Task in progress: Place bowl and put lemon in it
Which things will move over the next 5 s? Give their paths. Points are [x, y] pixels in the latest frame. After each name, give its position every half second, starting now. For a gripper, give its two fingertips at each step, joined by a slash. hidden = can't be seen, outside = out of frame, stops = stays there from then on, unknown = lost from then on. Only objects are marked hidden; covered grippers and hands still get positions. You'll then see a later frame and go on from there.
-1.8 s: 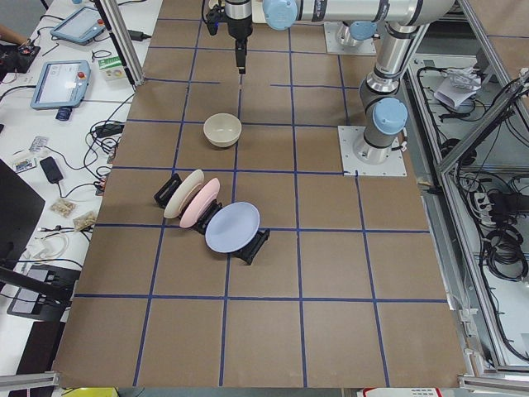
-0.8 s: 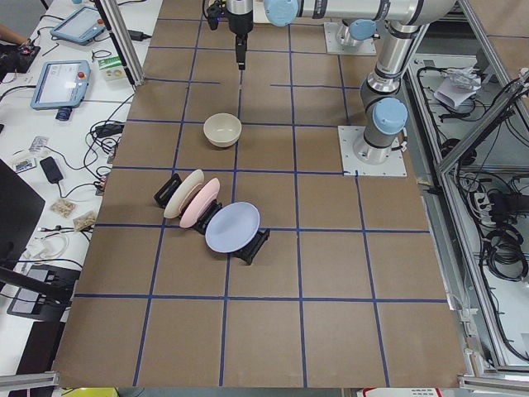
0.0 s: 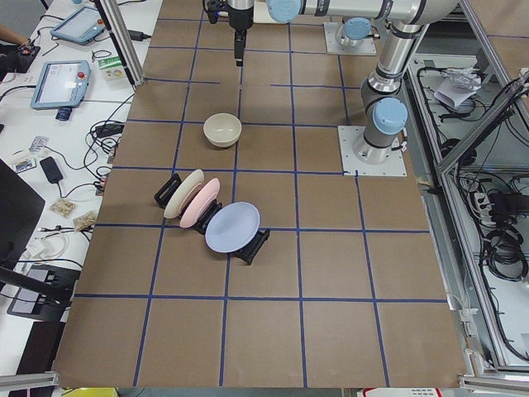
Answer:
robot's left gripper: [240, 66]/[242, 50] [240, 68]/[242, 52] [239, 68]/[241, 51] [240, 69]/[242, 52] [239, 70]/[242, 53] [239, 70]/[241, 54] [237, 81]/[240, 64] [218, 123]/[222, 105] [213, 148]/[217, 131] [215, 152]/[217, 144] [215, 142]/[215, 142]
robot's right gripper: outside outside outside outside outside [231, 4]/outside [231, 8]/outside [232, 8]/[232, 2] outside outside outside

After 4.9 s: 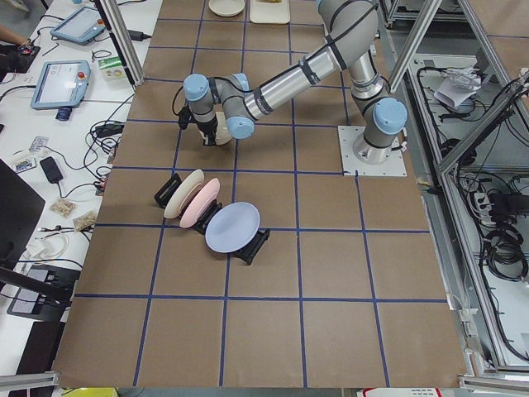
cream bowl: [220, 128] [224, 106] [228, 84] [232, 74] stops
yellow lemon: hidden hidden hidden hidden [231, 3] hidden [230, 55] [232, 64] [233, 67] [233, 67] [237, 78]
robot's left gripper: [214, 145]/[215, 144] [217, 127]/[217, 127] [227, 96]/[227, 96] [232, 87]/[232, 87] [236, 89]/[236, 85] [228, 89]/[230, 73] [230, 85]/[236, 70] [234, 81]/[239, 66] [234, 78]/[239, 63] [234, 78]/[238, 62] [237, 71]/[242, 55]
robot's right gripper: outside outside outside [235, 5]/outside [232, 13]/[235, 7] [229, 31]/[232, 24] [233, 59]/[235, 52] [236, 75]/[238, 67] [236, 75]/[238, 68] [235, 72]/[237, 64] [233, 70]/[236, 59]

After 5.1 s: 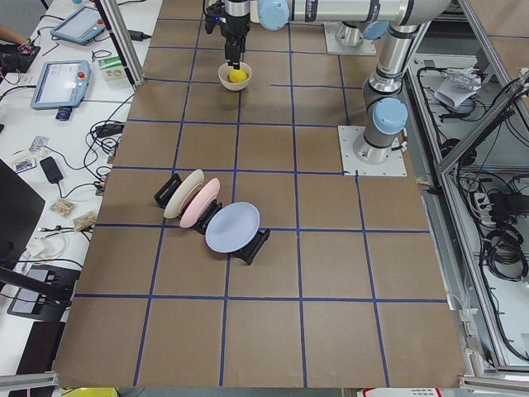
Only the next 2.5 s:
robot's right gripper: [232, 67]/[235, 56] [234, 28]/[237, 18] outside outside stops

